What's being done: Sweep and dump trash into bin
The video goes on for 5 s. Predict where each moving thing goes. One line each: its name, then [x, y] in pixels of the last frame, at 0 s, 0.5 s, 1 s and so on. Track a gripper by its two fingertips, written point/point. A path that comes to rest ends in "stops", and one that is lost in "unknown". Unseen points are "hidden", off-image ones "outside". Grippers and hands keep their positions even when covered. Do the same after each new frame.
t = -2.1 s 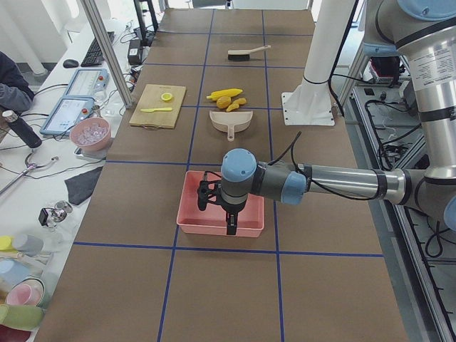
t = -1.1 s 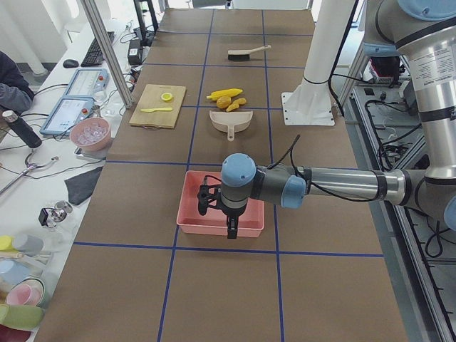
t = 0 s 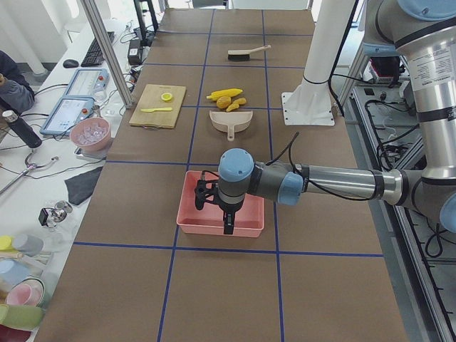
robot's left gripper: [227, 229]/[228, 205] [218, 214]/[224, 191] [222, 178]/[235, 162] [232, 149]/[249, 138] [228, 141]/[248, 135] [222, 140]/[242, 136] [228, 132]/[247, 130] [228, 129]/[246, 129] [221, 128]/[238, 129] [221, 130]/[238, 130] [222, 133]/[239, 133]
robot's right gripper: [227, 6]/[229, 1] [227, 9]/[228, 4] [231, 24]/[231, 19] [242, 40]/[241, 34] [253, 47]/[252, 41] [259, 53]/[258, 46] [262, 52]/[260, 45] [260, 54]/[258, 48] [260, 56]/[258, 50] stops

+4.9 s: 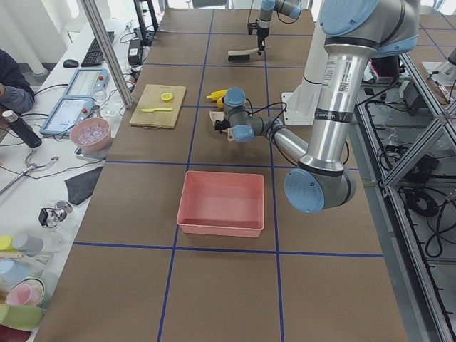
beige hand brush with black bristles: [244, 54] [238, 56] [231, 57] [228, 61] [227, 69] [226, 76] [228, 81] [231, 86] [233, 88] [235, 90] [236, 92]
robot's right gripper: [261, 55]/[260, 53] [260, 53]/[259, 51] [251, 56]/[251, 54] [241, 61]/[241, 59] [240, 68]/[240, 65] [245, 77]/[244, 74] [250, 82]/[249, 80] [249, 87]/[249, 85] [249, 89]/[249, 86] [253, 91]/[252, 89] [254, 94]/[254, 92]

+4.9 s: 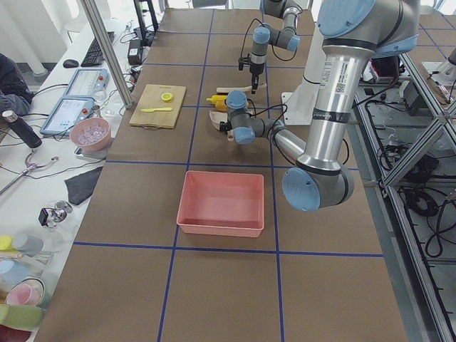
beige hand brush with black bristles: [236, 91] [236, 94] [234, 98] [233, 101] [232, 103] [231, 104] [231, 104] [231, 104] [229, 102] [226, 99] [225, 95]
yellow corn cob: [225, 99] [225, 103] [224, 106] [222, 110] [221, 112] stops
yellow-brown potato: [223, 105] [222, 109] [222, 113] [222, 118] [221, 120] stops
robot's right gripper: [254, 93]/[254, 91] [254, 96]/[254, 94] [253, 100]/[253, 98] [252, 104]/[251, 102] [250, 107]/[250, 106] [250, 108]/[250, 106] [249, 108]/[249, 107] [249, 108]/[249, 106] [249, 105]/[249, 104] [245, 101]/[245, 99] [244, 97]/[243, 95]

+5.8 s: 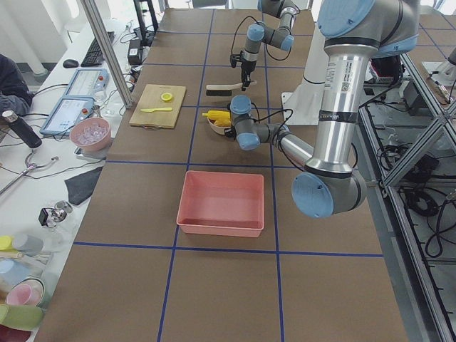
beige hand brush with black bristles: [224, 89] [226, 87] [228, 86] [232, 83] [237, 83] [243, 87] [243, 90] [242, 94] [241, 97] [240, 99] [239, 101]
yellow corn cob: [222, 115] [228, 110] [234, 105] [237, 102] [237, 102] [238, 102] [238, 104] [239, 106] [239, 107] stops
robot's right gripper: [244, 90]/[243, 88] [244, 87]/[243, 85] [245, 87]/[245, 84] [251, 82]/[250, 79] [257, 83]/[256, 80] [263, 87]/[263, 85] [262, 95]/[262, 93] [260, 97]/[260, 95] [258, 99]/[258, 96] [257, 103]/[257, 101] [257, 104]/[257, 102]

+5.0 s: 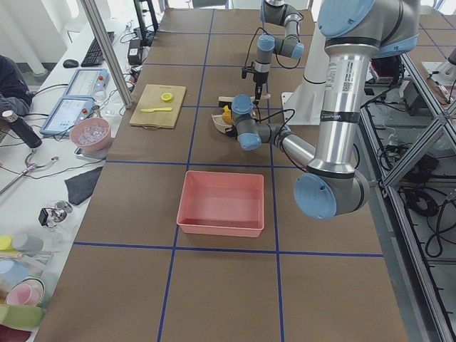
beige hand brush with black bristles: [239, 101] [239, 101] [238, 101] [238, 102] [237, 102] [238, 96] [239, 90] [240, 82] [243, 66] [240, 52] [236, 38]
beige dustpan: [233, 125] [233, 123] [234, 122] [234, 120] [235, 119] [236, 116] [237, 113] [237, 109] [239, 99] [231, 106] [223, 114]
yellow corn cob: [239, 110] [239, 110] [240, 110] [240, 110] [241, 110] [240, 107] [240, 104] [239, 100] [241, 90] [231, 97] [220, 105]
yellow-brown potato: [229, 117] [228, 118] [228, 117] [228, 115] [227, 114] [227, 112] [228, 109] [228, 105] [229, 96] [221, 105] [213, 116]
robot's left gripper: [236, 137]/[242, 137] [236, 135]/[242, 134] [236, 135]/[242, 134] [237, 133]/[243, 132] [237, 130]/[244, 129] [238, 125]/[245, 124] [238, 123]/[245, 122] [238, 120]/[245, 119] [240, 112]/[246, 112] [237, 113]/[244, 112] [230, 130]/[237, 128]
robot's right gripper: [257, 104]/[257, 102] [257, 104]/[257, 102] [257, 105]/[257, 103] [257, 105]/[257, 104] [256, 105]/[256, 104] [255, 105]/[255, 103] [254, 99]/[255, 97] [259, 83]/[259, 82] [263, 66]/[263, 65] [262, 48]/[263, 46] [257, 36]/[257, 34]

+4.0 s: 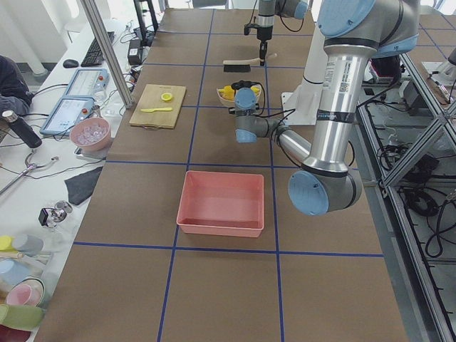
beige hand brush with black bristles: [243, 65] [239, 51] [236, 38] [232, 38] [229, 41] [226, 44] [225, 47] [224, 49] stops
beige dustpan: [239, 98] [231, 106] [223, 114] [224, 141] [227, 173] [231, 197] [239, 202] [246, 206] [250, 210] [251, 210] [248, 208]
yellow corn cob: [241, 90] [230, 97] [220, 105] [219, 133] [221, 166] [222, 189] stops
yellow-brown potato: [229, 95] [221, 106] [213, 116] [216, 146] [222, 181] [227, 207] [229, 207] [231, 208] [236, 206] [237, 204] [232, 204]
tan ginger root: hidden hidden [230, 116] [234, 140] [239, 170] [243, 191] [246, 192] [249, 194] [254, 195] [256, 196] [251, 203]
robot's left gripper: [240, 112]/[246, 111] [237, 114]/[244, 113] [230, 131]/[237, 129] [230, 164]/[237, 160] [248, 198]/[254, 193] [261, 216]/[267, 210] [269, 217]/[274, 210] [273, 217]/[278, 211] [275, 217]/[281, 210] [277, 218]/[283, 212] [271, 214]/[278, 208]
robot's right gripper: [263, 66]/[264, 64] [262, 47]/[263, 45] [257, 36]/[256, 34] [255, 33]/[254, 31] [250, 39]/[249, 36] [243, 45]/[242, 43] [240, 50]/[240, 48] [241, 52]/[241, 50] stops

